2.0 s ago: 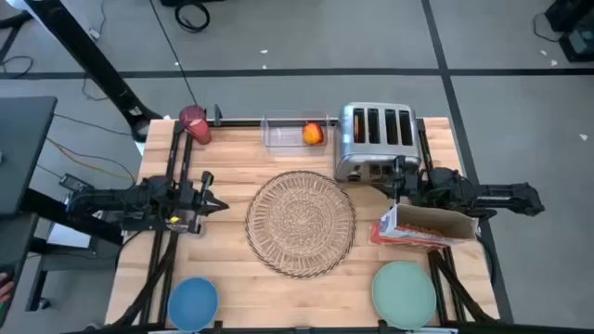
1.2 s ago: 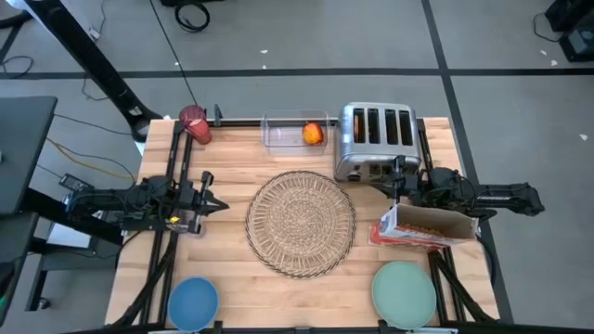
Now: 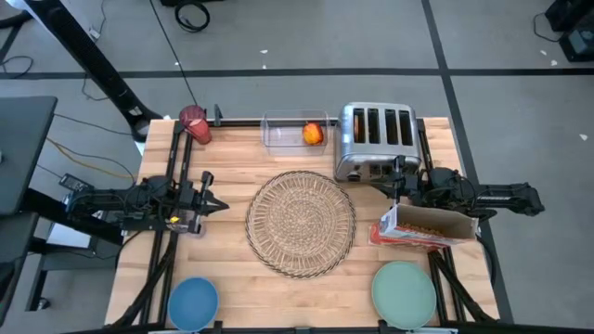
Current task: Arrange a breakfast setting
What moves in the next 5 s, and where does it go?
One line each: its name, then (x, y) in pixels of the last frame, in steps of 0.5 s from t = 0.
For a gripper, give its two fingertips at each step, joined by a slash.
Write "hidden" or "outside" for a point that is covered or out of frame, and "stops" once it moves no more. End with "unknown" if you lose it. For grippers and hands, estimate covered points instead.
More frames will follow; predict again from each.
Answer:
robot's left gripper: (230, 207)/(229, 208) (230, 207)/(229, 208) (221, 198)/(221, 200) (226, 174)/(226, 175) (227, 149)/(227, 150) (238, 133)/(238, 134) (258, 135)/(258, 135) (258, 134)/(259, 135) (262, 150)/(262, 151) (246, 237)/(245, 238) (205, 275)/(206, 275)
robot's right gripper: (368, 183)/(369, 179) (368, 183)/(369, 179) (368, 183)/(369, 179) (368, 183)/(369, 179) (369, 178)/(369, 175) (376, 164)/(377, 162) (392, 147)/(392, 144) (407, 110)/(408, 108) (387, 103)/(388, 101) (379, 107)/(380, 104) (369, 117)/(372, 109)

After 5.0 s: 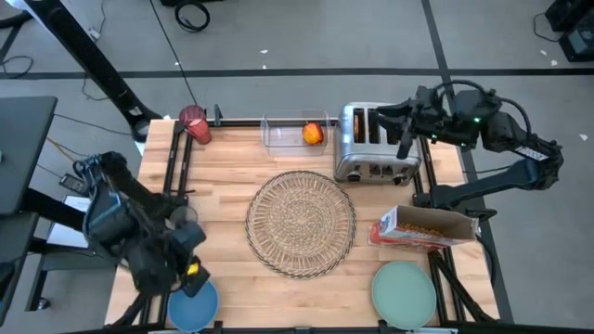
blue bowl: (193, 303) (193, 303) hidden (193, 303) (193, 301) (192, 299) (210, 278) (254, 239) (293, 212) (313, 202) (311, 199)
robot's left gripper: (205, 275)/(206, 275) (196, 285)/(205, 290) (204, 294)/(216, 297) (209, 301)/(220, 304) (219, 302)/(229, 304) (217, 300)/(219, 301) (221, 301)/(221, 302) (255, 261)/(255, 262) (297, 223)/(297, 224) (303, 223)/(303, 224) (301, 216)/(300, 217)

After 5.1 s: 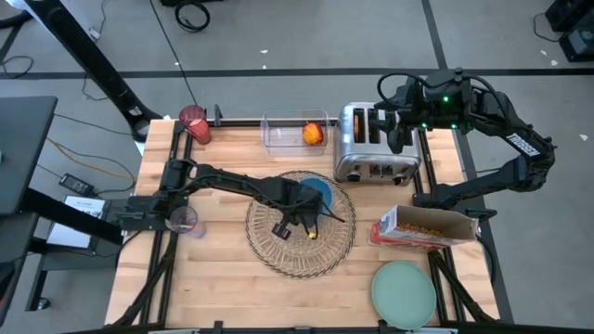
robot's left gripper: (301, 217)/(300, 217) (300, 218)/(299, 220) (296, 215)/(295, 215) (292, 220)/(291, 221) (292, 217)/(290, 220) (297, 217)/(294, 223) (301, 226)/(300, 227) (295, 222)/(294, 224) (297, 220)/(295, 225) (295, 205)/(295, 213) (311, 175)/(313, 183)
robot's right gripper: (366, 122)/(372, 107) (366, 122)/(372, 108) (366, 122)/(372, 107) (366, 122)/(372, 107) (367, 123)/(373, 108) (367, 124)/(373, 108) (367, 124)/(373, 108) (367, 124)/(373, 108) (367, 124)/(373, 108) (365, 129)/(370, 111) (374, 187)/(371, 171)

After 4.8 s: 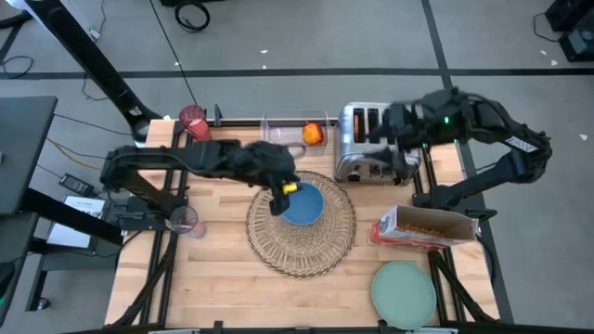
Life cereal box: (423, 228) (423, 228) (423, 228) (423, 228) (423, 228) (422, 226) (412, 221) (394, 226) (368, 223) (362, 225) (356, 227)
robot's left gripper: (301, 182)/(302, 190) (320, 178)/(322, 186) (324, 200)/(325, 214) (338, 215)/(338, 230) (350, 224)/(351, 238) (353, 214)/(354, 228) (342, 212)/(343, 225) (302, 214)/(304, 227) (287, 222)/(288, 236) (294, 227)/(299, 250) (310, 213)/(318, 235)
robot's right gripper: (360, 160)/(360, 143) (408, 212)/(404, 196) (395, 225)/(394, 207) (400, 212)/(395, 193) (402, 224)/(397, 209) (399, 215)/(398, 215) (403, 214)/(403, 213) (376, 217)/(376, 217) (345, 220)/(344, 219) (337, 219)/(335, 208) (338, 224)/(334, 206)

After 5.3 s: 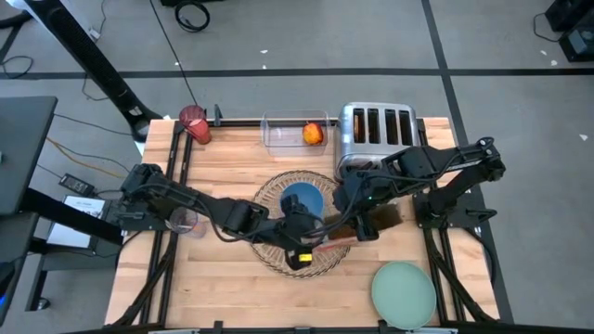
Life cereal box: (352, 228) (353, 227) (355, 225) (355, 224) (357, 223) (363, 220) (370, 219) (374, 215) (376, 208) (352, 182) (327, 157)
robot's left gripper: (317, 221)/(322, 243) (310, 224)/(315, 242) (314, 226)/(321, 250) (314, 217)/(321, 241) (326, 216)/(330, 240) (335, 218)/(338, 243) (349, 215)/(353, 239) (353, 217)/(355, 232) (355, 211)/(358, 222) (336, 186)/(339, 198) (305, 148)/(308, 161)
robot's right gripper: (338, 224)/(334, 206) (338, 224)/(333, 205) (338, 224)/(333, 205) (338, 225)/(334, 206) (338, 226)/(333, 207) (342, 226)/(336, 206) (372, 223)/(365, 202) (411, 184)/(404, 164) (422, 165)/(416, 146) (449, 108)/(447, 84) (416, 154)/(417, 126)

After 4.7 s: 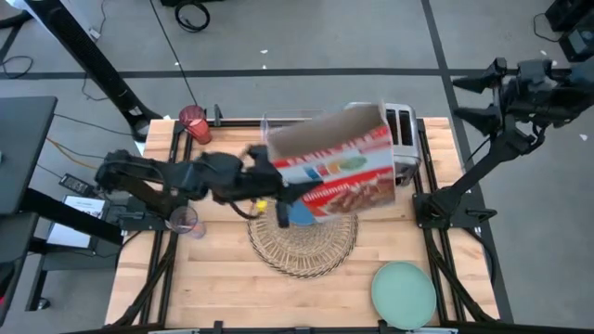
Life cereal box: (334, 165) (323, 151) (318, 150) (319, 154) (327, 161) (338, 171) (348, 181) (356, 191) (361, 201) (366, 211) (359, 216)
robot's left gripper: (320, 167)/(323, 179) (304, 152)/(307, 165) (305, 154)/(307, 168) (306, 158)/(307, 171) (303, 162)/(305, 181) (268, 162)/(269, 186) (241, 170)/(250, 187) (249, 161)/(261, 176) (259, 160)/(267, 175) (259, 167)/(267, 182) (259, 165)/(267, 180)
robot's right gripper: (446, 115)/(445, 87) (397, 170)/(398, 139) (386, 186)/(381, 153) (360, 197)/(356, 170) (356, 195)/(354, 176) (362, 191)/(360, 174) (392, 208)/(390, 194) (411, 222)/(410, 209) (408, 227)/(411, 217) (398, 234)/(404, 226) (392, 237)/(398, 231)

